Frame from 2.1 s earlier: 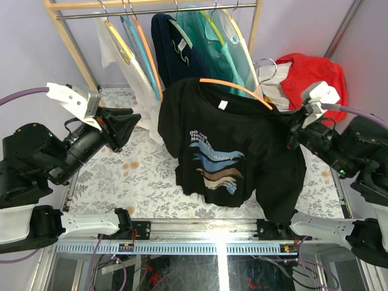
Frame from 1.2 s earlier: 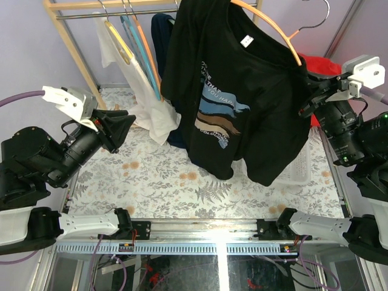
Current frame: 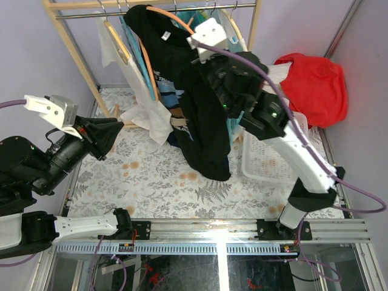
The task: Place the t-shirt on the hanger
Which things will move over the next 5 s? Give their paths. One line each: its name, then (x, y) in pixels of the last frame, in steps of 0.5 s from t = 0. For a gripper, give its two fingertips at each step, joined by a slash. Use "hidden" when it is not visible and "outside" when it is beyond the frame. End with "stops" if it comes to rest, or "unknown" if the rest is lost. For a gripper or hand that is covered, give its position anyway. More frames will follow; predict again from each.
black printed t-shirt: (185, 91) (179, 101) (186, 99) (174, 100) (172, 100) (170, 95) (168, 92) (167, 90) stops
orange hanger with metal hook: (178, 31) (175, 46) (187, 36) (160, 32) (154, 35) (150, 33) (147, 32) (148, 30) (147, 30) (148, 33) (151, 33)
robot's left gripper: (118, 119)/(122, 121) (118, 127)/(121, 128) (120, 127)/(123, 129) (123, 130)/(126, 132) (125, 135)/(127, 137) (123, 137)/(125, 139) (126, 138)/(128, 140) (128, 137)/(130, 138) (129, 137)/(131, 138) (129, 137)/(132, 138) (135, 136)/(137, 138)
robot's right gripper: (204, 50)/(206, 49) (204, 68)/(206, 67) (218, 61)/(220, 60) (184, 56)/(186, 55) (177, 52)/(178, 51) (175, 46)/(176, 44) (171, 43)/(172, 42) (170, 43)/(171, 42) (170, 43)/(171, 42) (169, 46)/(172, 44) (173, 53)/(188, 41)

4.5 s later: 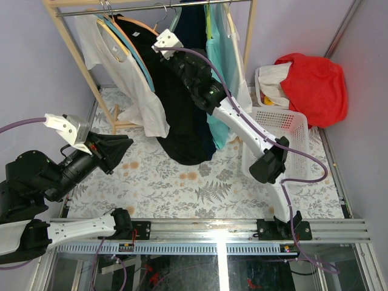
black printed t-shirt: (167, 89) (167, 89) (167, 89) (167, 89) (167, 89) (167, 89) (167, 89) (164, 91) (160, 97) (161, 117) (162, 133)
orange hanger with metal hook: (148, 33) (151, 33) (154, 34) (154, 34) (154, 34) (154, 34) (154, 34) (151, 34) (148, 41) (147, 86) (145, 125)
robot's left gripper: (129, 137)/(132, 138) (136, 136)/(138, 137) (137, 131)/(139, 133) (133, 130)/(136, 132) (135, 130)/(138, 132) (136, 131)/(138, 132) (132, 132)/(135, 133) (131, 132)/(134, 134) stops
robot's right gripper: (168, 48)/(173, 43) (174, 53)/(189, 41) (206, 49)/(223, 36) (184, 74)/(197, 66) (182, 73)/(195, 66) (180, 79)/(191, 72) (179, 74)/(192, 67) (159, 91)/(170, 83) (145, 97)/(156, 86) (137, 97)/(149, 86) (153, 101)/(165, 92)

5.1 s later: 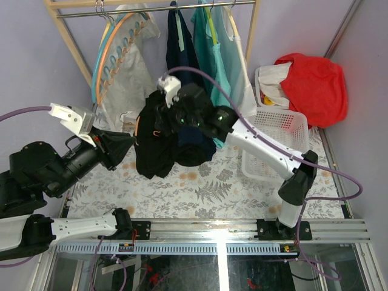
black printed t-shirt: (162, 133) (162, 133) (162, 133) (162, 133) (162, 133) (163, 133) (164, 133) (169, 134) (172, 134) (172, 130) (172, 116)
orange hanger with metal hook: (145, 125) (145, 125) (145, 125) (145, 125) (145, 125) (146, 125) (148, 124) (154, 123) (161, 117) (161, 99) (164, 71)
robot's left gripper: (132, 135)/(135, 136) (159, 153)/(174, 159) (145, 156)/(157, 153) (130, 152)/(141, 146) (126, 150)/(137, 144) (131, 144)/(142, 139) (139, 141)/(143, 140) (150, 138)/(151, 138) (157, 139)/(158, 139) (153, 124)/(154, 124) (155, 90)/(156, 90)
robot's right gripper: (155, 127)/(167, 117) (198, 143)/(211, 133) (217, 160)/(230, 150) (219, 166)/(232, 155) (219, 168)/(231, 157) (220, 170)/(231, 159) (222, 171)/(234, 159) (223, 171)/(235, 159) (225, 171)/(237, 160) (223, 172)/(235, 160) (220, 171)/(231, 159)

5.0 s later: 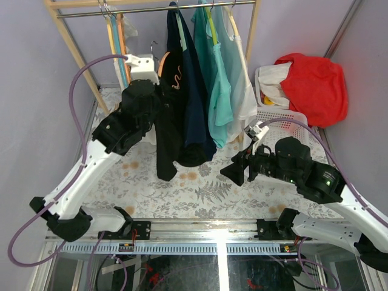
black printed t-shirt: (172, 115) (169, 108) (168, 95) (166, 90) (165, 90) (169, 92) (172, 93) (172, 93) (172, 93) (173, 94) (175, 95)
orange hanger with metal hook: (164, 69) (160, 55) (158, 33) (154, 25) (154, 26) (153, 28) (152, 28) (151, 28) (151, 28) (152, 28) (155, 29)
robot's left gripper: (156, 87)/(157, 87) (151, 74)/(152, 74) (142, 46)/(144, 46) (140, 38)/(141, 38) (138, 38)/(140, 38) (145, 43)/(150, 42) (127, 47)/(138, 46) (104, 73)/(118, 71) (94, 91)/(111, 88) (94, 94)/(111, 91) (98, 93)/(115, 91)
robot's right gripper: (221, 171)/(231, 159) (223, 173)/(234, 161) (223, 175)/(233, 163) (222, 177)/(233, 165) (221, 178)/(232, 167) (220, 178)/(230, 166) (219, 177)/(230, 166) (187, 134)/(201, 123) (161, 116)/(171, 110) (189, 122)/(189, 122) (198, 117)/(198, 117)

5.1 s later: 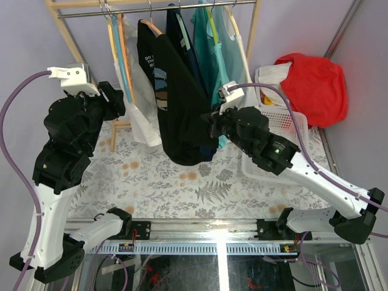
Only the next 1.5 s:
robot's left gripper: (100, 93)/(116, 91) (114, 100)/(131, 100) (111, 122)/(136, 119) (119, 144)/(141, 139)
robot's right gripper: (203, 115)/(203, 115) (201, 130)/(218, 121) (228, 154)/(250, 145) (250, 158)/(274, 155)

